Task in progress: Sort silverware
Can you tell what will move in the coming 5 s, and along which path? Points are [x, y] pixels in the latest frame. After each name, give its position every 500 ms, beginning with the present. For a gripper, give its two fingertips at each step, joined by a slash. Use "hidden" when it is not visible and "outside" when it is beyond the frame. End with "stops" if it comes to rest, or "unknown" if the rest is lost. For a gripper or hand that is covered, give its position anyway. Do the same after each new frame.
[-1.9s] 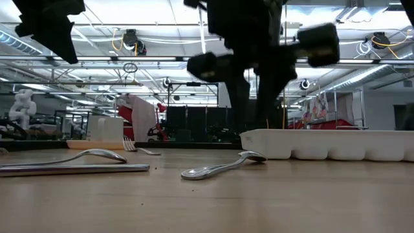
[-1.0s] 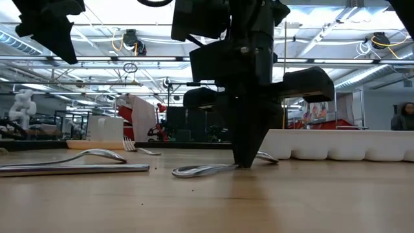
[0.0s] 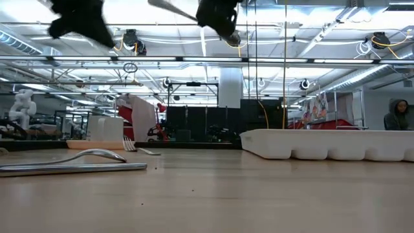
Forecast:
metal spoon: [196, 19] [243, 1] hidden hidden hidden hidden hidden hidden hidden hidden hidden
robot's left gripper: [113, 48]/[115, 46] outside outside outside outside outside outside outside outside outside outside
robot's right gripper: [202, 22]/[202, 22] outside outside outside outside outside outside outside outside outside outside

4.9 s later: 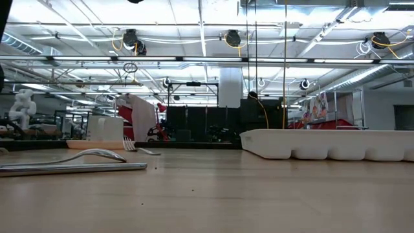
metal spoon: hidden hidden hidden hidden [233, 12] [216, 5] hidden hidden hidden hidden [208, 13]
robot's left gripper: outside outside outside outside [226, 16]/[226, 15] [217, 26]/[217, 25] outside outside [203, 5]/[203, 3] [202, 18]/[202, 17] [197, 31]/[197, 30]
robot's right gripper: outside outside outside outside outside outside outside outside [275, 13]/[275, 32] [234, 14]/[235, 35] [210, 17]/[210, 38]

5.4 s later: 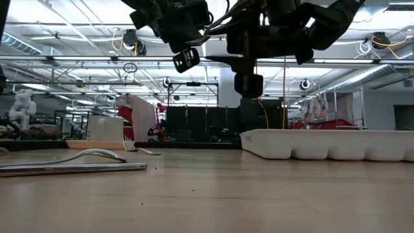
metal spoon: [219, 24] [223, 25] [224, 39] [223, 49] [214, 70] [224, 74] [255, 66] [289, 55] [320, 51] [330, 73] [329, 106]
robot's left gripper: [199, 42]/[199, 41] [201, 41]/[201, 39] [203, 46]/[202, 44] [210, 58]/[206, 39] [203, 56]/[203, 39] [189, 58]/[190, 43] [187, 60]/[188, 45] stops
robot's right gripper: [204, 33]/[205, 53] [198, 36]/[198, 53] [198, 46]/[198, 46] [197, 47]/[197, 47] [197, 64]/[197, 64] [205, 69]/[205, 69] [237, 51]/[237, 51] [278, 45]/[278, 45] [304, 49]/[304, 49] [311, 73]/[311, 73] [309, 100]/[309, 100]

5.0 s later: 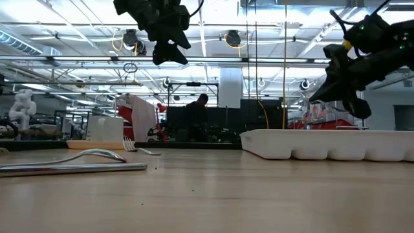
metal spoon: [329, 106] [325, 115] [322, 124] hidden hidden hidden hidden hidden hidden hidden hidden
robot's left gripper: [186, 63]/[188, 48] [187, 62]/[189, 47] [189, 61]/[191, 46] [189, 61]/[191, 47] [188, 62]/[191, 48] [188, 62]/[191, 48] [188, 62]/[191, 48] [188, 62]/[190, 48] [179, 67]/[182, 53] [115, 77]/[120, 65] [82, 97]/[101, 87]
robot's right gripper: [309, 100]/[309, 100] [310, 112]/[310, 112] [310, 124]/[310, 124] [311, 135]/[311, 135] [310, 139]/[310, 139] [309, 138]/[312, 142] [308, 134]/[313, 140] [316, 134]/[321, 140] [323, 118]/[328, 122] [313, 88]/[318, 92] [309, 85]/[314, 89]

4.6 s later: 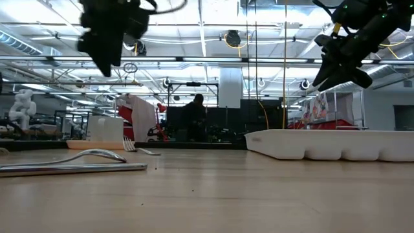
metal table knife: [59, 170] [59, 170] [59, 170] [59, 170] [61, 169] [64, 168] [74, 169] [87, 170] [92, 170] stops
robot's left gripper: [108, 77]/[116, 67] [82, 103]/[104, 92] [60, 121]/[90, 105] [54, 162]/[86, 150] [50, 181]/[74, 176] [65, 179]/[67, 178] [90, 140]/[90, 140] [174, 38]/[174, 38] outside outside outside
robot's right gripper: [312, 87]/[317, 91] [309, 84]/[314, 88] [309, 84]/[314, 88] [309, 84]/[314, 88] [309, 84]/[314, 88] [309, 84]/[314, 88] [309, 84]/[314, 88] [308, 82]/[312, 87] [295, 62]/[297, 69] outside outside

